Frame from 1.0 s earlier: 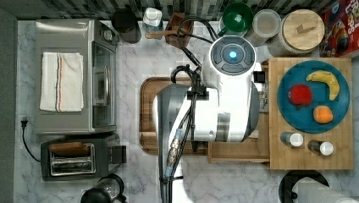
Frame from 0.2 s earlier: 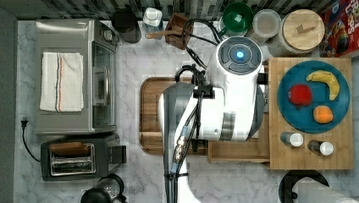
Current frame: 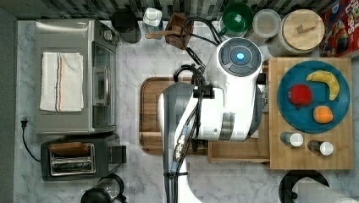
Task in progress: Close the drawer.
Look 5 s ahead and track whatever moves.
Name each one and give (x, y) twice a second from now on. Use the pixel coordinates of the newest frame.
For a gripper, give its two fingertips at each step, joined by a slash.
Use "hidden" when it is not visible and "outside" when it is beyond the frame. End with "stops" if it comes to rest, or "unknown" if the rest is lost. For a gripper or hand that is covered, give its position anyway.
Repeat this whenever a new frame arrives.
wooden drawer with black handle: (240, 113) (240, 113) (240, 113) (240, 113) (240, 113) (240, 113) (249, 114) (266, 113) (282, 113) (287, 113) (292, 113)
gripper: (215, 97)/(204, 86) (204, 96)/(184, 77) (181, 113)/(161, 100) (170, 111)/(163, 109) (175, 114)/(170, 114) (184, 114)/(179, 114) (197, 120)/(193, 121) (214, 120)/(209, 120) (235, 113)/(231, 113) (250, 112)/(246, 112) (250, 111)/(246, 112)

